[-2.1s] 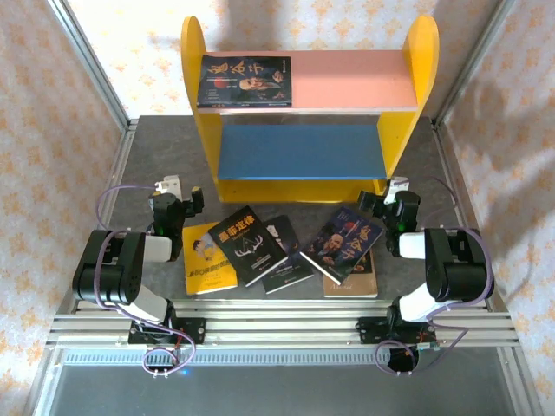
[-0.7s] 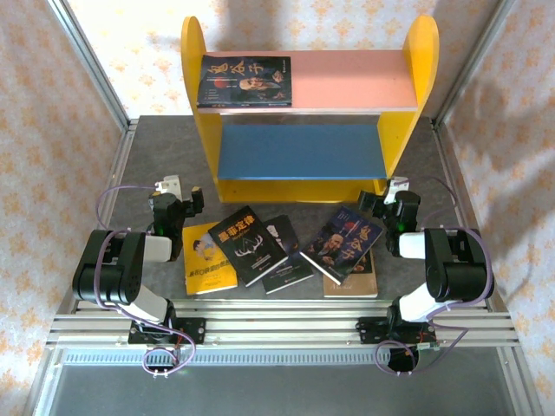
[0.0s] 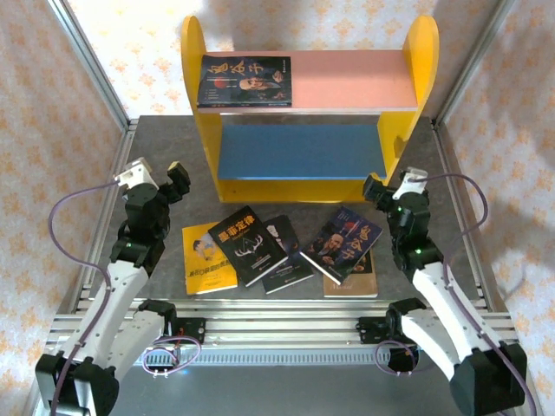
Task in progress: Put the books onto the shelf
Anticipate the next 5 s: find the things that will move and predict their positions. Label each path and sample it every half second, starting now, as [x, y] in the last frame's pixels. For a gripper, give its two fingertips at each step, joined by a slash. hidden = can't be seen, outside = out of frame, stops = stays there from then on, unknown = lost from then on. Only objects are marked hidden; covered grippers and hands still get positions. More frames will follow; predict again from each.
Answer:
robot's left gripper: [143, 180]/[174, 165] [164, 206]/[195, 192] [181, 232]/[210, 218] [185, 241]/[215, 228] [199, 250]/[228, 239] [209, 252]/[238, 241] [212, 252]/[241, 242] [220, 249]/[247, 239] [221, 238]/[247, 228] [221, 243]/[242, 234] [223, 236]/[243, 227]
robot's right gripper: [376, 175]/[408, 183] [329, 195]/[356, 196] [281, 229]/[303, 221] [263, 235]/[281, 228] [262, 241]/[277, 234] [264, 243]/[278, 236] [266, 240]/[270, 238] [265, 239]/[268, 238] stops

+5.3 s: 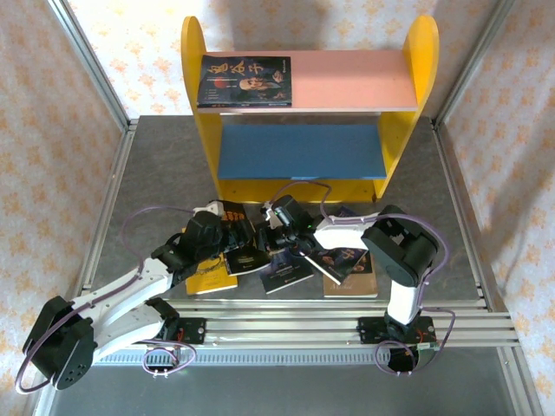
black book with antlers: [238, 238] [240, 242] [242, 241] [243, 239] [236, 162] [229, 85] [243, 25] [252, 7] [256, 7] [259, 10] [263, 12]
robot's left gripper: [234, 234]/[251, 227] [223, 235]/[240, 230] [226, 234]/[234, 232] [230, 232]/[233, 232] [225, 194]/[228, 195] [207, 93]/[210, 94] [222, 19]/[225, 19] [225, 3]/[228, 3] [224, 7]/[226, 5] [221, 10]/[223, 9] [214, 29]/[229, 19]
robot's right gripper: [256, 244]/[258, 243] [256, 246]/[261, 245] [253, 246]/[263, 244] [264, 235]/[275, 233] [288, 195]/[304, 193] [310, 146]/[330, 144] [294, 89]/[312, 92] [280, 57]/[293, 65] [278, 39]/[283, 46] [283, 40]/[284, 42] [300, 42]/[300, 42]

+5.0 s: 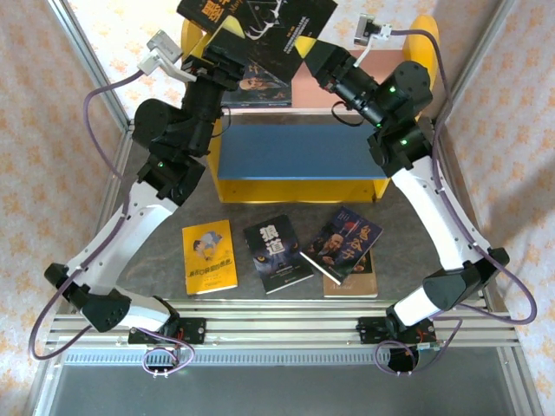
black book with antlers: [263, 12] [273, 36] [284, 59] [286, 76] [281, 77] [276, 78] [269, 74] [265, 67] [262, 63] [259, 60] [249, 55]
robot's left gripper: [214, 28]/[230, 18] [164, 39]/[196, 29] [225, 71]/[244, 69] [232, 72]/[243, 72] [236, 73]/[239, 73] [232, 75]/[233, 76] [223, 72]/[224, 73] [222, 68]/[224, 68] [208, 64]/[218, 63] [140, 78]/[162, 75] [153, 92]/[177, 89]
robot's right gripper: [299, 42]/[300, 42] [333, 50]/[334, 50] [341, 82]/[343, 81] [326, 92]/[327, 92] [325, 93]/[326, 92] [323, 89]/[327, 87] [318, 89]/[326, 88] [305, 90]/[309, 90] [305, 86]/[306, 86] [294, 80]/[296, 81] [279, 69]/[281, 71]

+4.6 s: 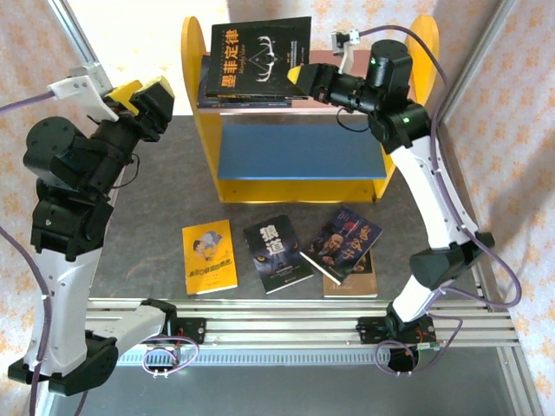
black book with antlers: [258, 59] [248, 56] [245, 60] [245, 64] [245, 67] [246, 69] [247, 73] [249, 76] stops
robot's left gripper: [140, 81]/[163, 78] [153, 92]/[177, 89] [154, 93]/[178, 91] [154, 94]/[178, 91] [153, 94]/[177, 91] [152, 94]/[176, 91] [159, 95]/[183, 93] [199, 104]/[225, 103] [212, 109]/[240, 108] stops
robot's right gripper: [291, 75]/[293, 76] [277, 69]/[279, 70] [275, 74]/[277, 75] [274, 77]/[276, 78] [274, 78]/[277, 79] [275, 72]/[282, 74] [276, 71]/[288, 75] [280, 69]/[298, 75] [286, 75]/[305, 80] [285, 81]/[303, 85] [281, 83]/[299, 87]

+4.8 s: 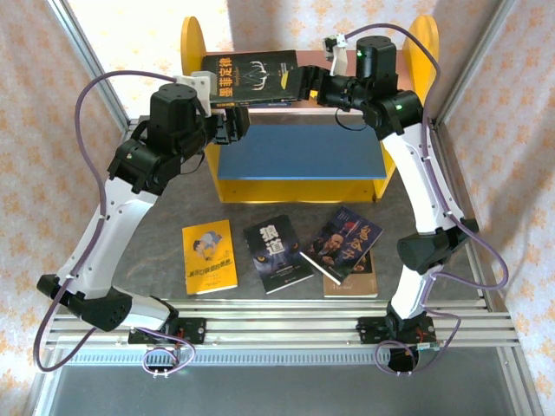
robot's left gripper: [212, 112]/[242, 111] [209, 109]/[240, 109] [208, 108]/[239, 109] [206, 106]/[239, 107] [206, 106]/[239, 107] [205, 103]/[239, 104] [209, 100]/[242, 101] [213, 101]/[246, 103] [212, 101]/[245, 103] [211, 100]/[244, 102] [201, 98]/[235, 99]

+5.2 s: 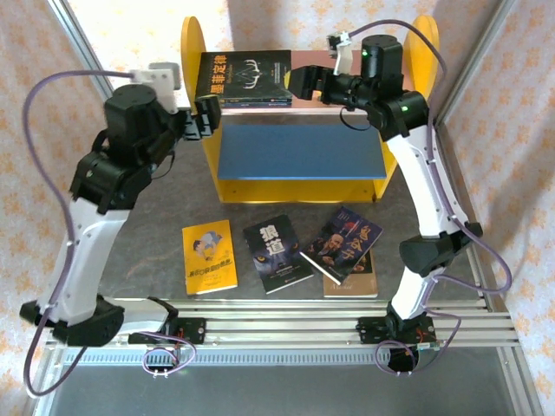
robot's left gripper: [173, 99]/[211, 99] [161, 185]/[194, 180] [200, 227]/[226, 222] [222, 231]/[246, 228] [241, 243]/[265, 241] [248, 247]/[270, 244] [251, 240]/[274, 237] [250, 226]/[273, 224] [242, 240]/[265, 238] [244, 241]/[267, 238] [248, 240]/[270, 238]
robot's right gripper: [286, 81]/[307, 82] [313, 146]/[337, 144] [307, 217]/[330, 217] [325, 229]/[349, 232] [305, 224]/[326, 225] [292, 231]/[310, 229] [288, 232]/[305, 230] [286, 233]/[303, 231] [287, 234]/[304, 231] [292, 235]/[309, 231] [284, 238]/[300, 235]

